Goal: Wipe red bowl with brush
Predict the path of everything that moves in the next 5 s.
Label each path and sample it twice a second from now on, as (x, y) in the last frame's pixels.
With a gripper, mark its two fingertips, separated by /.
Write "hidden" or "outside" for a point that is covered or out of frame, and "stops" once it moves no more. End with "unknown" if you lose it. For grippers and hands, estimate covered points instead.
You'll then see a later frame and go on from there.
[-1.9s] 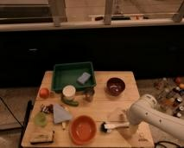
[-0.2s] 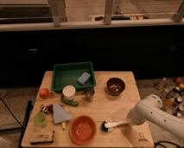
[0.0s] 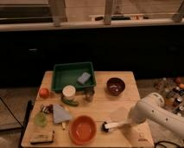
white brush with black bristles: (117, 125) (117, 124) (118, 123) (117, 119) (116, 116) (114, 115) (111, 113) (104, 115) (98, 120) (94, 127) (93, 127)
robot's right gripper: (131, 122)/(130, 120) (132, 121)/(131, 119) (132, 120)/(131, 118) (132, 118)/(132, 115) (130, 115)/(130, 113) (128, 113)/(127, 111) (124, 112)/(123, 109) (117, 111)/(116, 109) (110, 115)/(108, 113) (108, 121)/(106, 120) (107, 121)/(105, 119)

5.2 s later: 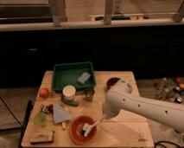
white brush with black bristles: (92, 126) (88, 126) (85, 129) (88, 128) (84, 130) (79, 132) (84, 134) (86, 128) (81, 127) (80, 131) (85, 127)
red bowl: (83, 130) (82, 131) (80, 132) (79, 134) (78, 135) (76, 136) (75, 138) (76, 137) (79, 136) stops
robot's right gripper: (105, 118)/(104, 116) (100, 117)/(99, 115) (96, 121)/(94, 119) (102, 118)/(100, 116) (100, 115)/(99, 113) (90, 121)/(89, 120) (96, 122)/(94, 121) (98, 115)/(96, 113) (91, 115)/(90, 113) (91, 118)/(90, 117) (97, 114)/(95, 112)

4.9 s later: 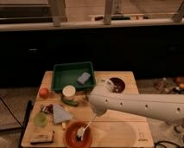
white brush with black bristles: (86, 128) (83, 123) (84, 128) (88, 125) (84, 123) (83, 131) (87, 125) (85, 125) (84, 126) stops
red bowl: (78, 136) (80, 133) (79, 134) (79, 134) (82, 132) (80, 134) stops
robot's right gripper: (97, 115)/(95, 113) (94, 112)/(93, 110) (92, 118)/(90, 117) (99, 113)/(98, 111) (94, 111)/(93, 110) (94, 117)/(92, 116) (98, 112)/(96, 110) (95, 112)/(93, 111) (95, 114)/(93, 112) stops

